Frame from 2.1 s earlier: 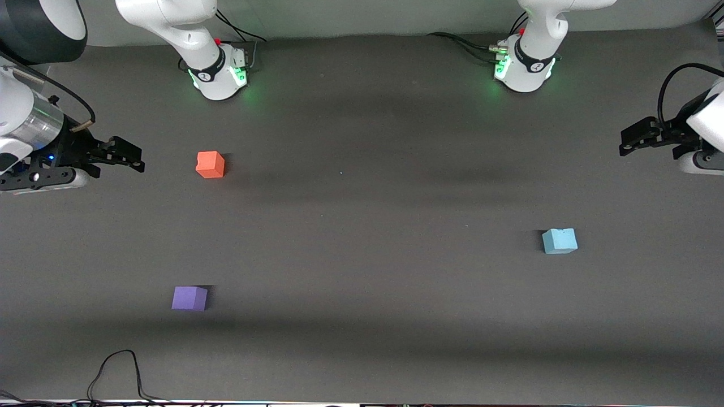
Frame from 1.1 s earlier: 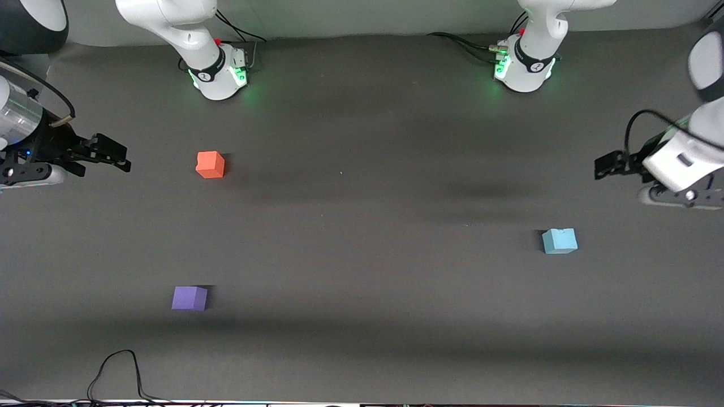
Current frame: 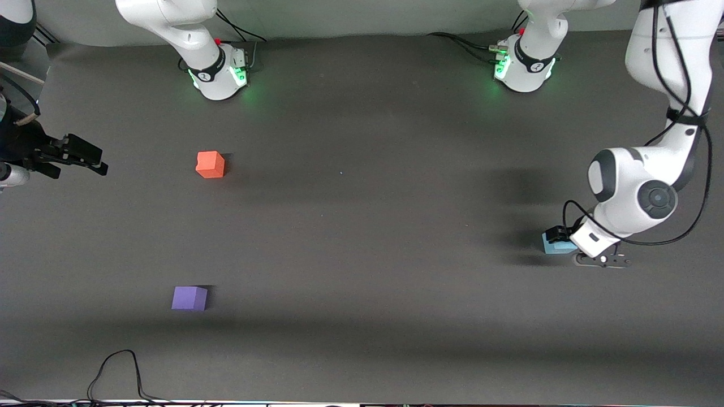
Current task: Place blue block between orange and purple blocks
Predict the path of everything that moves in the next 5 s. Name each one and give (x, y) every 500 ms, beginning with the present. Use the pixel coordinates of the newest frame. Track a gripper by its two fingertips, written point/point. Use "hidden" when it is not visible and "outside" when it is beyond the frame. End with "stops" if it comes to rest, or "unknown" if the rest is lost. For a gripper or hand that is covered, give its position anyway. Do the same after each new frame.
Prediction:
light blue block: (559, 241) (559, 241) (569, 237) (565, 223) (450, 193) (379, 187) (355, 199) (355, 199) hidden hidden (355, 199)
robot's left gripper: (552, 241)/(584, 242) (543, 240)/(570, 242) (553, 242)/(573, 243) (571, 218)/(595, 219) (431, 190)/(455, 189) (349, 187)/(369, 186) (346, 200)/(365, 199) (341, 201)/(369, 198) (369, 218)/(402, 213) (484, 221)/(521, 218) (575, 193)/(616, 196)
robot's right gripper: (62, 175)/(106, 172) (65, 167)/(108, 161) (92, 172)/(131, 164) (104, 182)/(141, 173) (118, 178)/(153, 169) (122, 176)/(156, 167) (127, 175)/(161, 166) (154, 171)/(189, 162) (163, 167)/(197, 157) (209, 156)/(244, 151) (325, 107)/(362, 106)

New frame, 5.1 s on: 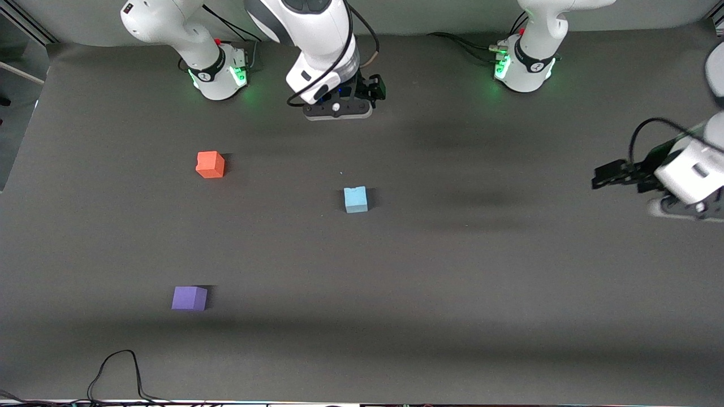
light blue block: (355, 199) (355, 199) (355, 199) (355, 199) (355, 199) (349, 196) (316, 189) (230, 202) (148, 215) (144, 213) (173, 220)
robot's left gripper: (594, 185)/(636, 189) (614, 158)/(661, 162) (623, 151)/(672, 155) stops
robot's right gripper: (334, 106)/(371, 104) (340, 137)/(375, 136) (340, 196)/(370, 197) (344, 201)/(372, 202) (349, 200)/(368, 200) (340, 196)/(362, 195) (314, 188)/(340, 186) (221, 214)/(247, 212) (138, 213)/(163, 209) (137, 213)/(159, 209) (187, 227)/(206, 224)

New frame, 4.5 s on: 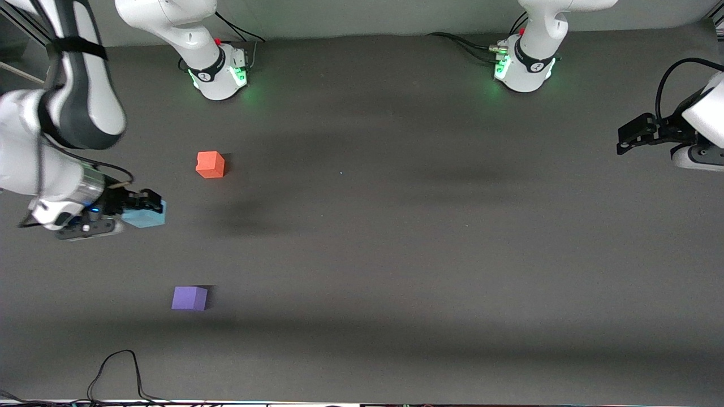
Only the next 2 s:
light blue block: (144, 213) (174, 220) (204, 228) stops
robot's right gripper: (139, 213)/(160, 210) (188, 227)/(206, 224) (199, 230)/(216, 228) (190, 231)/(216, 228) (156, 216)/(188, 211)

